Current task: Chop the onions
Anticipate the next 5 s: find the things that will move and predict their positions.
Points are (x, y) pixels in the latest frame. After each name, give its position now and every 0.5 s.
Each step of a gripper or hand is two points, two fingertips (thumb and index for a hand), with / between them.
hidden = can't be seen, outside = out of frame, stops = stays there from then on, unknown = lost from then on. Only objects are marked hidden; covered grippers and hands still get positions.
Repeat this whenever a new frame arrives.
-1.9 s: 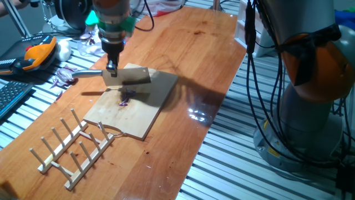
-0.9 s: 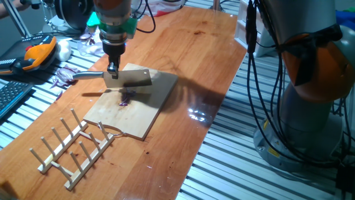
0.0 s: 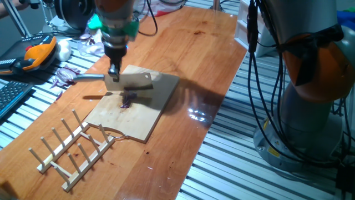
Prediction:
steel cleaver: (120, 81) (119, 82) (121, 86) (120, 85) (120, 84) (120, 84) (119, 87) (116, 84) (110, 81) (105, 80) (99, 81)
wooden cutting board: (135, 102) (135, 102) (135, 102) (135, 103) (134, 104) (134, 104) (133, 107) stops
wooden peg rack: (74, 152) (74, 152) (74, 152) (73, 154) (72, 155) (72, 156) (69, 159) stops
gripper: (115, 80)/(115, 80) (114, 81)/(114, 81) (116, 86)/(116, 85) (113, 88)/(113, 88) (111, 84)/(111, 84) (115, 84)/(116, 84) (115, 87)/(115, 86) (110, 83)/(110, 82) (103, 79)/(104, 79) (100, 79)/(100, 78) (94, 79)/(94, 78)

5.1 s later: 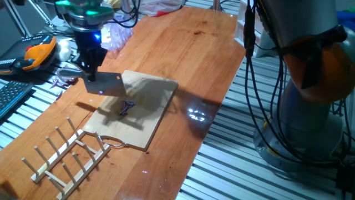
steel cleaver: (98, 81) (94, 87) (94, 87) (90, 88) (81, 101) (78, 106) (76, 112) (75, 116) (76, 123) (77, 125) (77, 127)
gripper: (91, 79)/(91, 79) (87, 84)/(87, 84) (87, 84)/(87, 84) (83, 85)/(84, 84) (73, 97)/(74, 97) (70, 101)/(70, 101) (69, 107)/(69, 107) (68, 111)/(69, 111) (69, 118)/(70, 118) stops

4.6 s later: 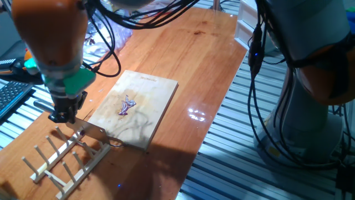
steel cleaver: (77, 126) (77, 127) (78, 129) (80, 132) (80, 135) (79, 137) (79, 138) (78, 139) (77, 141) stops
gripper: (70, 119)/(71, 118) (71, 119)/(71, 119) (71, 122)/(72, 122) (72, 126)/(73, 126) (72, 129)/(74, 126) (70, 133)/(77, 127) (70, 133)/(77, 126) (70, 133)/(77, 126) (68, 136)/(80, 125) (67, 137)/(81, 123) (65, 137)/(82, 122)

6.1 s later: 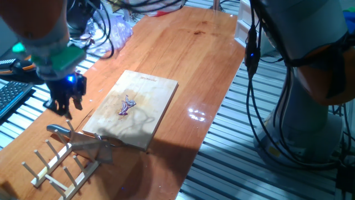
human hand: outside outside outside (2, 89)/(7, 92) outside (7, 81)/(13, 88) outside outside outside outside outside
gripper: (69, 113)/(77, 105) (74, 102)/(74, 102) stops

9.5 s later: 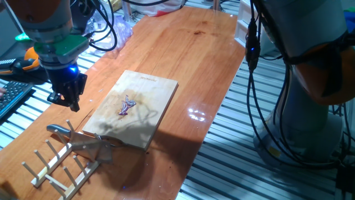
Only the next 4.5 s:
human hand: (1, 89)/(6, 91) (4, 81)/(10, 85) outside outside outside outside outside outside outside outside
gripper: (75, 107)/(75, 107) (75, 109)/(75, 109) (74, 110)/(74, 110) (74, 112)/(74, 112) (73, 115)/(75, 113) (71, 126)/(79, 120) (72, 130)/(79, 124) (74, 136)/(81, 129) (74, 137)/(82, 131) (77, 137)/(80, 134)

